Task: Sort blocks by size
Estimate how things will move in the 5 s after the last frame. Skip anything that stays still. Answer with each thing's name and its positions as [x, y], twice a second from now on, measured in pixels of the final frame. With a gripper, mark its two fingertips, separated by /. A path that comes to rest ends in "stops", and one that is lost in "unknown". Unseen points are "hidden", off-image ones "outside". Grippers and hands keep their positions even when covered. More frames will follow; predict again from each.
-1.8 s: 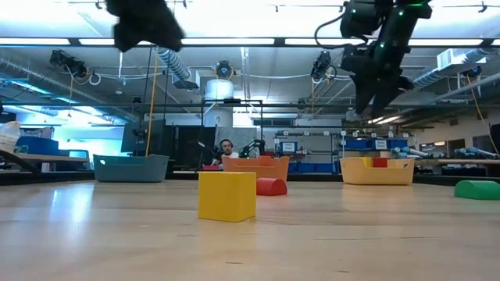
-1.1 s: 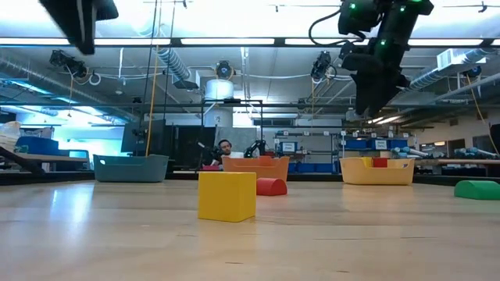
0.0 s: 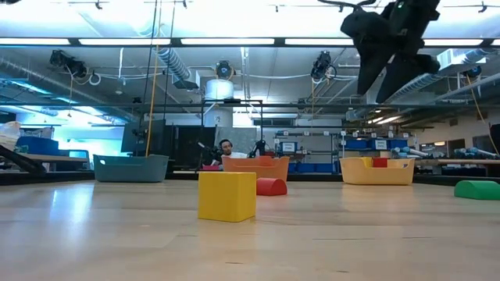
green cylinder block: hidden hidden hidden hidden [205, 89] [217, 103] [229, 134] [244, 153] [251, 161] stops
robot's left gripper: outside outside outside outside [154, 119]/[165, 106] [229, 106]/[240, 100] [228, 136]/[238, 132] [242, 156]/[253, 152] [251, 151]/[264, 145] [280, 123]/[293, 115] [282, 92]/[302, 80]
robot's right gripper: [361, 96]/[378, 104] [363, 90]/[382, 100] [361, 90]/[380, 99] [390, 111]/[395, 117] [420, 116]/[418, 130] [431, 133]/[428, 147] [407, 132]/[411, 144] [398, 134]/[405, 146] [397, 134]/[405, 146] [400, 134]/[405, 146] [409, 134]/[410, 147]

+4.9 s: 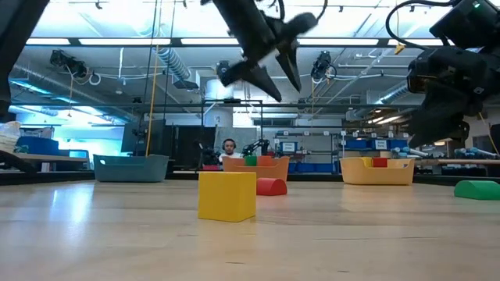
green half-cylinder block: [478, 190] [478, 190] [478, 190] [478, 190] [481, 190] [483, 190] [492, 190] hidden [496, 192] [387, 141] [300, 97]
robot's left gripper: [281, 100]/[299, 90] [267, 70]/[293, 49] [226, 63]/[258, 38] [250, 47]/[279, 16] [192, 34]/[204, 7] [108, 38]/outside [23, 26]/outside [5, 23]/outside [2, 25]/outside outside [85, 65]/[82, 41]
robot's right gripper: [408, 134]/[410, 147] [411, 134]/[410, 146] [419, 132]/[415, 145] [427, 129]/[420, 139] [456, 172]/[469, 174] [458, 187]/[482, 190] [470, 200]/[498, 200] outside outside [383, 147]/[398, 152] [289, 94]/[299, 101]

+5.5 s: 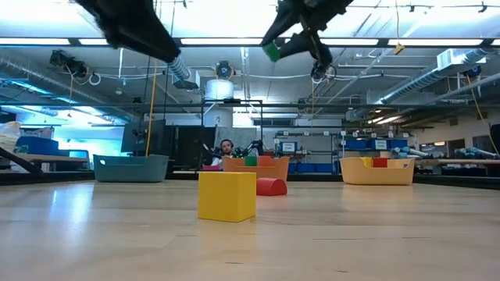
green half-cylinder block: [272, 52] [272, 16] hidden hidden hidden hidden hidden hidden hidden hidden hidden
robot's left gripper: [174, 60]/[179, 54] [226, 7]/outside outside outside outside outside outside outside outside [197, 21]/[206, 25] [170, 42]/[179, 45]
robot's right gripper: [263, 46]/[270, 58] [265, 12]/[271, 26] outside outside outside outside outside outside outside outside/[277, 1] outside/[280, 11]

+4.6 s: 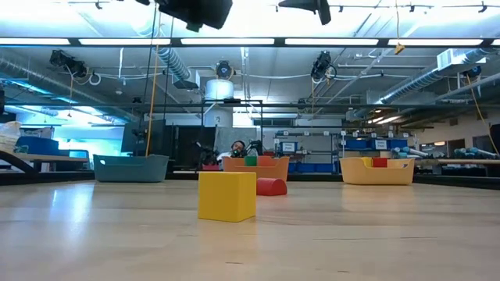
green half-cylinder block: hidden hidden hidden [146, 135] [144, 143] [139, 157] hidden hidden hidden hidden hidden
robot's left gripper: [193, 24]/[202, 27] [162, 48]/[171, 50] [142, 73]/[152, 74] [147, 116]/[156, 113] [145, 152]/[154, 148] [139, 143]/[149, 142] [142, 145]/[157, 142] [181, 117]/[191, 112] [174, 94]/[179, 89] [166, 82]/[166, 75] [159, 77]/[158, 68]
robot's right gripper: outside/[278, 3] outside/[281, 12] outside/[282, 15] outside/[283, 18] [278, 7]/[286, 25] [279, 10]/[286, 28] [283, 18]/[289, 34] [304, 50]/[314, 62] [365, 66]/[385, 73] outside outside

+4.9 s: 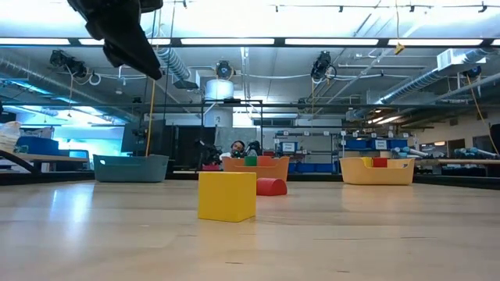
long yellow block: hidden hidden hidden hidden [448, 124] [289, 115] [274, 140] hidden hidden hidden hidden
red-orange cylinder block: [265, 164] [265, 164] [265, 164] [265, 164] [265, 164] [265, 164] [265, 164] [256, 164] [246, 165] stops
robot's left gripper: [160, 77]/[158, 69] [156, 77]/[156, 66] [155, 75]/[154, 64] [156, 74]/[154, 63] [160, 70]/[161, 57] [173, 65]/[177, 52] [178, 83]/[186, 73] [176, 87]/[185, 78] [171, 93]/[181, 84] [152, 111]/[161, 101] [103, 112]/[118, 98]
robot's right gripper: outside outside outside outside [455, 136]/[474, 138] [285, 117]/[295, 122] [273, 143]/[280, 144] [271, 150]/[279, 151] [282, 133]/[294, 136] [322, 85]/[340, 92] [446, 91]/[476, 102]

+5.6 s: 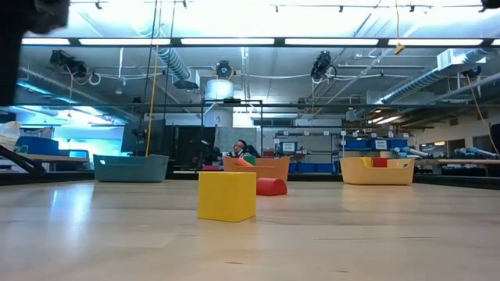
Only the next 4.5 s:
red block: hidden hidden hidden hidden hidden hidden [8, 184] [183, 140] [303, 103] [315, 104]
yellow cube: [227, 196] [227, 196] [227, 196] [227, 196] [227, 196] [227, 196] [227, 196] [277, 193] [311, 190] [311, 190]
robot's left gripper: outside/[7, 104] outside outside outside outside outside outside [218, 168]/[233, 159] [297, 103]/[304, 96] [323, 114]/[329, 109]
robot's right gripper: outside outside outside outside outside outside outside outside outside [490, 163]/outside

